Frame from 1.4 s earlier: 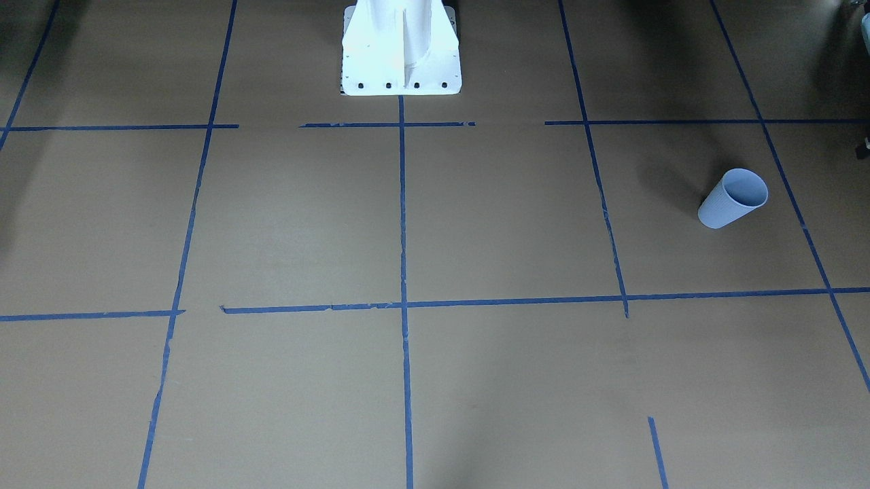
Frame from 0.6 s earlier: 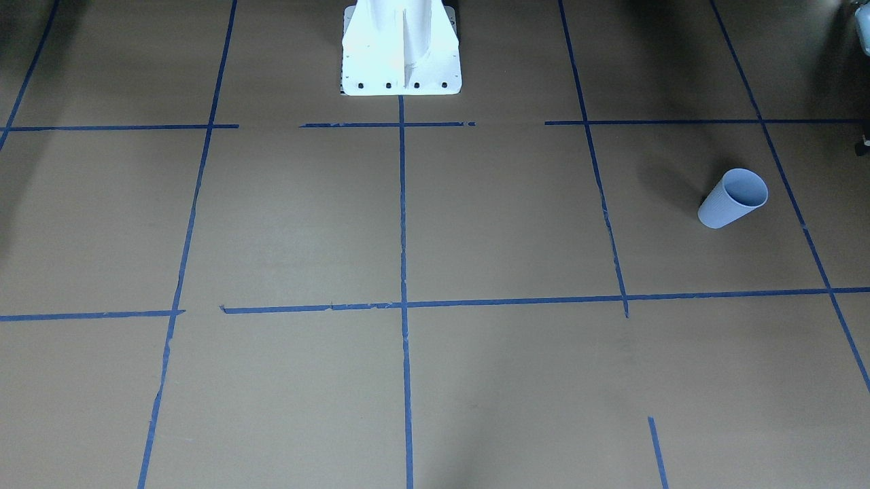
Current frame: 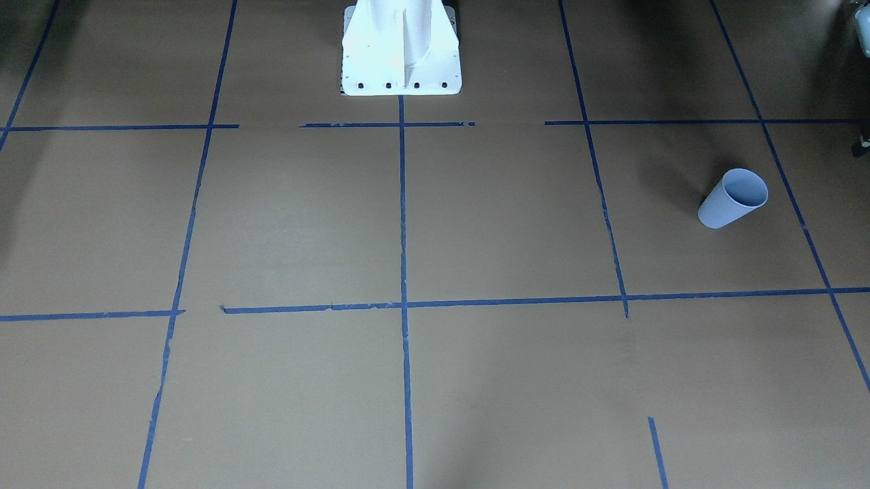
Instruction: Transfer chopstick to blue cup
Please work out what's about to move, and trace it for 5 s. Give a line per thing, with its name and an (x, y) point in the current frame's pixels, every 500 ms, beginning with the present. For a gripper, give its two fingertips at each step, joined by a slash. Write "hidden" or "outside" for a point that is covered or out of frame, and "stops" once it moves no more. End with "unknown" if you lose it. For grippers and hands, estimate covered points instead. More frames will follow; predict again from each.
blue cup: (733, 198) (733, 198) (733, 198) (702, 198) (562, 194) (452, 194) (425, 205) (400, 215) stops
robot's left gripper: outside/(853, 154) (820, 176)/(776, 174) (783, 187)/(741, 189) (762, 194)/(742, 195) (653, 202)/(651, 203) (449, 193)/(447, 193) (418, 206)/(416, 206) (420, 208)/(413, 209) (460, 194)/(418, 202) (501, 197)/(457, 208) (504, 197)/(460, 206)

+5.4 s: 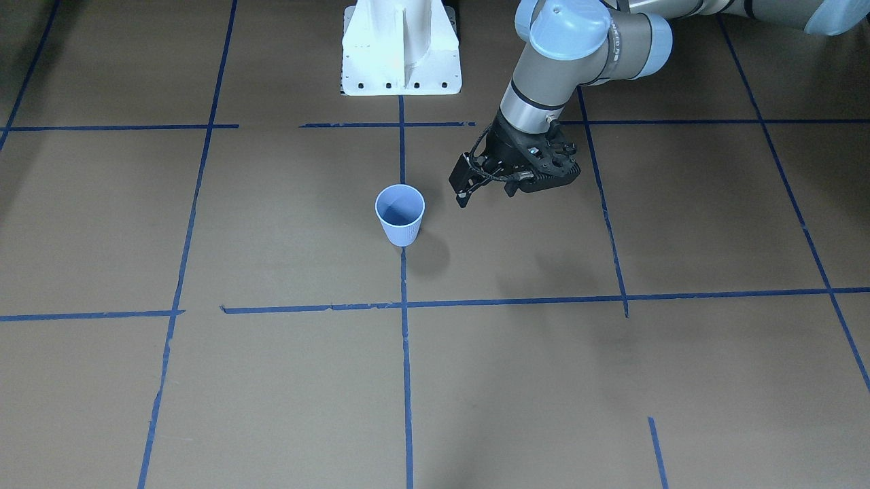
pink chopstick: hidden hidden hidden hidden hidden hidden hidden (351, 149) (361, 171) (374, 199) (381, 214)
robot's left gripper: (505, 196)/(460, 206) (508, 197)/(464, 207) (509, 197)/(465, 207) (509, 197)/(465, 207) (517, 194)/(473, 204) (593, 186)/(547, 191) (669, 190)/(622, 195) (682, 190)/(634, 194) stops
robot's right gripper: outside outside outside outside outside outside (166, 142)/(160, 145) (329, 160)/(323, 162) (346, 190)/(340, 191) (361, 198)/(355, 199) (370, 197)/(346, 201)

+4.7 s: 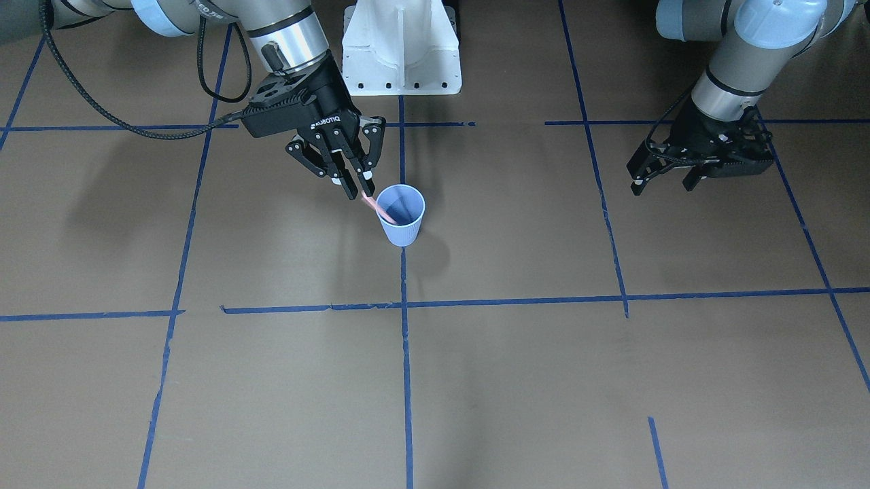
robot's left gripper: (682, 189)/(634, 193) (684, 189)/(636, 193) (723, 184)/(673, 186) (847, 171)/(791, 166) outside outside stops
robot's right gripper: (366, 198)/(355, 200) (353, 185)/(312, 194) (165, 182)/(104, 193) outside outside outside outside outside outside outside outside

